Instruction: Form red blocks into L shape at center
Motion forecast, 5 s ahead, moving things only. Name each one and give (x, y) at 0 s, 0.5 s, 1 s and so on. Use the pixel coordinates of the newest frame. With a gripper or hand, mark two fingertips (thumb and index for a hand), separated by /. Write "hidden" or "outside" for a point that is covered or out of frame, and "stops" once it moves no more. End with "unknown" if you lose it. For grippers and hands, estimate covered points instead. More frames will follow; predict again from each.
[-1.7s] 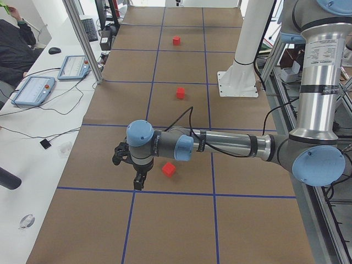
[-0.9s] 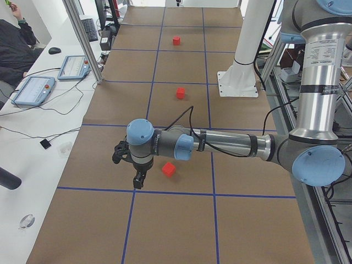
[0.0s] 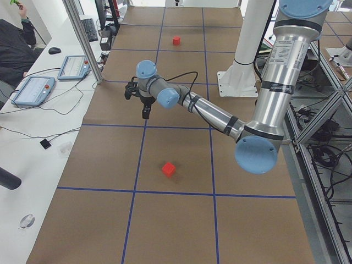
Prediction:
red cube: hidden hidden hidden (180, 93) (180, 92) (180, 92) (175, 86) (167, 79) (160, 75) (160, 77) (161, 79)
human hand on the right: (20, 8)/(18, 4) (22, 8)/(21, 5) (24, 9)/(23, 5) (25, 9)/(25, 5) (26, 9)/(24, 5) (26, 9)/(24, 5) (30, 8)/(29, 5) (30, 7)/(30, 4) (26, 7)/(24, 4) stops
robot's left gripper: (148, 118)/(151, 104) (164, 97)/(166, 84) (178, 93)/(180, 82) (179, 94)/(180, 84) (179, 97)/(180, 88) (181, 98)/(183, 89) (178, 92)/(178, 86) (165, 81)/(166, 75) (161, 79)/(161, 74) (161, 82)/(161, 77) (162, 82)/(163, 78)

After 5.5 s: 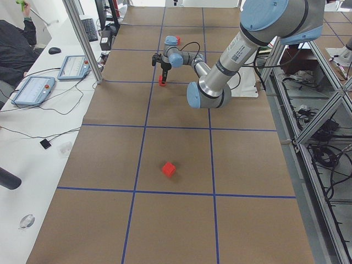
red cube: (177, 41) hidden hidden (177, 41) (177, 41) (177, 41) (177, 41) (177, 41) (177, 41) (175, 46) (174, 52)
robot's left gripper: (163, 84)/(164, 79) (161, 78)/(162, 70) (154, 69)/(154, 59) (150, 82)/(152, 71) (149, 86)/(151, 75) (149, 87)/(151, 76) (149, 88)/(151, 77) (149, 88)/(151, 78) (149, 90)/(151, 79) (146, 96)/(149, 85) (140, 119)/(145, 108)
robot's right gripper: (176, 6)/(177, 2) (174, 5)/(175, 1) (173, 10)/(173, 7) (175, 22)/(171, 18) (175, 27)/(174, 23) (175, 37)/(178, 32) (176, 40)/(178, 35) (176, 42)/(178, 37) (176, 42)/(178, 39) (174, 43)/(175, 40) (172, 52)/(173, 49)

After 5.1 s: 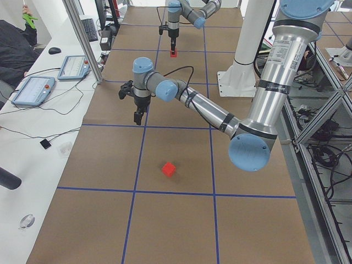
red cube: (173, 53) (173, 62) (174, 71) (173, 77) (172, 77) (171, 78) stops
human hand on the right: (25, 10)/(24, 7) (27, 11)/(26, 7) (28, 11)/(27, 7) (28, 11)/(28, 7) (27, 11)/(27, 8) (29, 12)/(29, 9) (29, 15)/(29, 12) (28, 20)/(27, 16) (27, 24)/(26, 20) (28, 29)/(27, 25) (30, 35)/(28, 31)
robot's left gripper: (139, 124)/(145, 112) (139, 138)/(146, 126) (138, 141)/(145, 128) (137, 143)/(145, 130) (135, 145)/(142, 133) stops
robot's right gripper: (173, 54)/(173, 51) (178, 63)/(178, 59) (175, 76)/(176, 71) (172, 79)/(174, 75) (171, 79)/(173, 75) (170, 80)/(171, 75) stops

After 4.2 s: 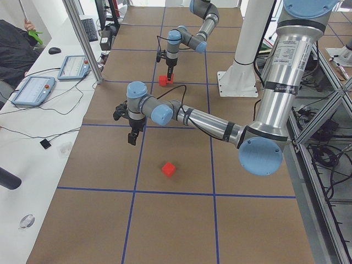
human hand on the right: (27, 25)/(25, 21) (29, 31)/(27, 27) (31, 37)/(29, 33) (30, 36)/(27, 32) (28, 34)/(25, 30) (26, 32)/(23, 28) (25, 30)/(22, 26) (24, 29)/(21, 25) (24, 29)/(22, 25) (26, 31)/(24, 28) (28, 34)/(25, 30)
robot's left gripper: (134, 144)/(141, 132) (134, 144)/(141, 131) (134, 144)/(141, 131) (135, 146)/(142, 133) (144, 160)/(151, 146) (154, 169)/(156, 154) (159, 172)/(163, 157) (162, 168)/(169, 154) (163, 170)/(171, 157) (164, 172)/(172, 159) (165, 175)/(173, 162)
robot's right gripper: (169, 81)/(170, 76) (169, 81)/(170, 76) (168, 81)/(170, 75) (165, 77)/(167, 70) (162, 63)/(164, 56) (163, 56)/(163, 49) stops

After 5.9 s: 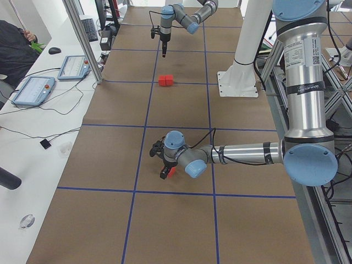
red cube: (169, 169) (167, 166) (166, 162) (160, 149) (150, 130) (152, 115) (158, 101) (160, 93) (159, 89) (158, 85) (158, 85)
human hand on the right: (26, 34)/(24, 30) (22, 25)/(20, 21) (18, 16)/(16, 11) (17, 12)/(15, 7) (19, 13)/(18, 8) (20, 12)/(19, 8) (21, 11)/(20, 7) (20, 11)/(19, 6) (19, 10)/(16, 6) stops
robot's left gripper: (165, 176)/(173, 164) (166, 175)/(173, 164) (166, 170)/(171, 162) (155, 150)/(159, 142) (149, 132)/(147, 124) (152, 118)/(147, 112) (163, 101)/(156, 97) (165, 95)/(159, 93) (166, 91)/(159, 89) (162, 86)/(155, 85) (160, 86)/(153, 85)
robot's right gripper: (164, 57)/(164, 50) (164, 57)/(164, 50) (164, 57)/(164, 50) (162, 55)/(163, 48) (160, 46)/(159, 39) (162, 40)/(160, 33) (165, 35)/(163, 30) stops

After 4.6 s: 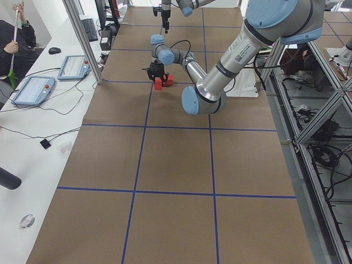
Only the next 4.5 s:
human hand on the right: (17, 9)/(14, 6) (18, 9)/(15, 6) (19, 8)/(16, 6) (20, 8)/(18, 5) (22, 7)/(20, 3) stops

